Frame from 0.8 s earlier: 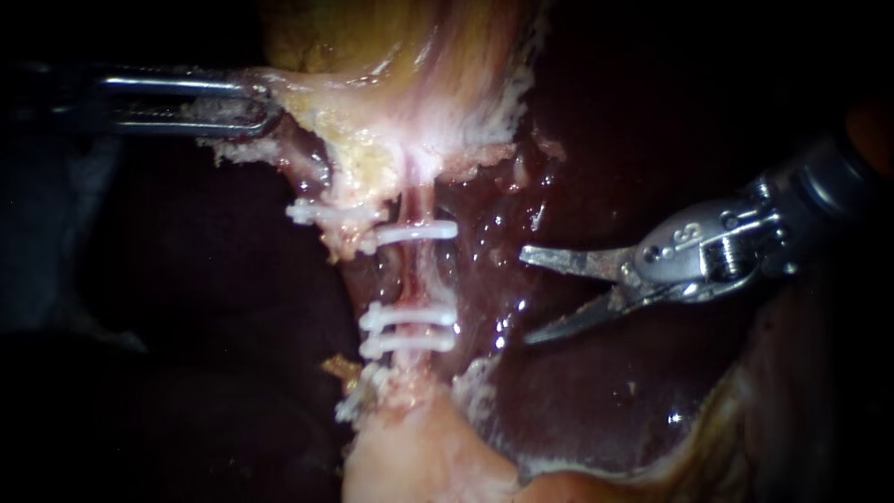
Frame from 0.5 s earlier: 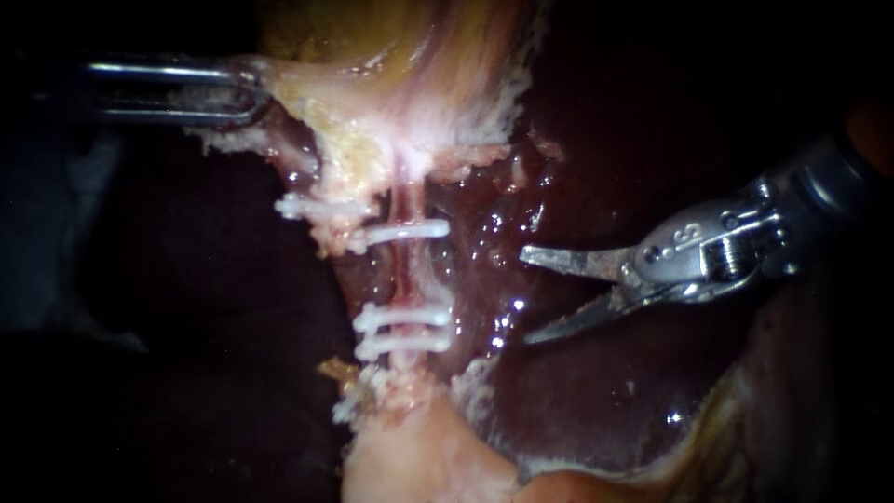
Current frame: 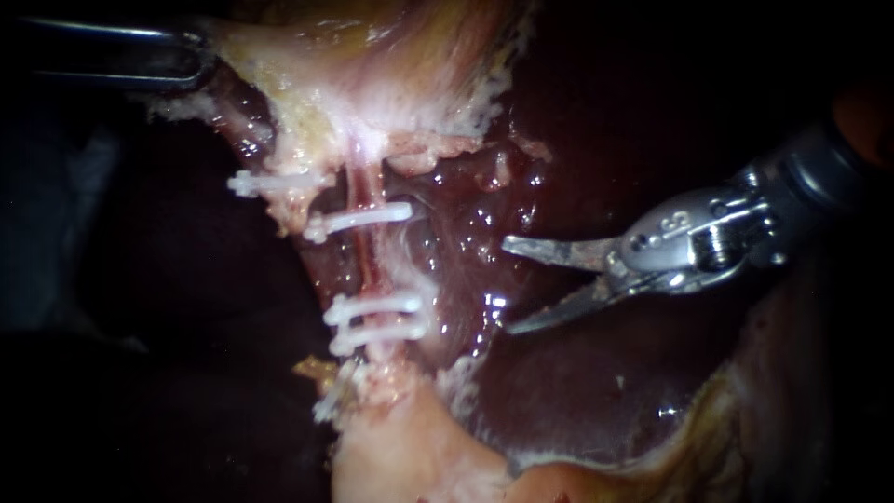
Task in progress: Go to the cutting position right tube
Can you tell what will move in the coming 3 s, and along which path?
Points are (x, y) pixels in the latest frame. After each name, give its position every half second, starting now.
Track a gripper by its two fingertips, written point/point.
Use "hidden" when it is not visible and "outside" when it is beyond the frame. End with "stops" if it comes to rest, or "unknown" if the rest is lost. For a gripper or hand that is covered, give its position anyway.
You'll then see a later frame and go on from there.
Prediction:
pink tube with white clips: (373, 260) (375, 263) (376, 264) (371, 267) (366, 273) (362, 280) (359, 288)
right gripper: (503, 243)/(507, 331) (432, 234)/(424, 310) (372, 237)/(354, 304) (326, 248)/(321, 319) (292, 259)/(300, 332) (278, 270)/(287, 345) (264, 281)/(275, 358)

